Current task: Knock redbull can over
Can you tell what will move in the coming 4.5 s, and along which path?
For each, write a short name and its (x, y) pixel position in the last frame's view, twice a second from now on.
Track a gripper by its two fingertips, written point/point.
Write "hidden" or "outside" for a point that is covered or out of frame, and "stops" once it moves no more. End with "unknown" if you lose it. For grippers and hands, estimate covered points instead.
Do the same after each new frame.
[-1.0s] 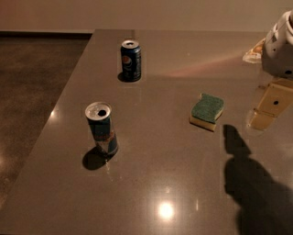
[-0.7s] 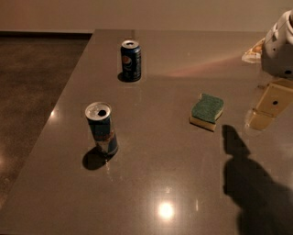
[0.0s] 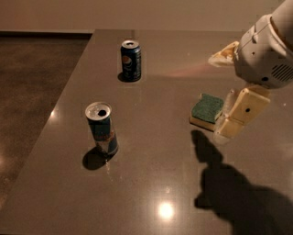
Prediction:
blue and silver Red Bull can: (103, 129) (103, 129) (103, 129) (103, 129) (103, 129) (116, 124) (129, 119) (143, 117) (161, 119) (164, 122)
robot gripper: (219, 140)/(209, 61) (160, 151)/(155, 77) (128, 154)/(128, 83) (102, 157)/(107, 91) (85, 151)/(91, 104) (98, 139)/(104, 102) (112, 128)/(117, 100) (128, 123)/(132, 101) (149, 130)/(151, 107) (151, 134)/(153, 112)

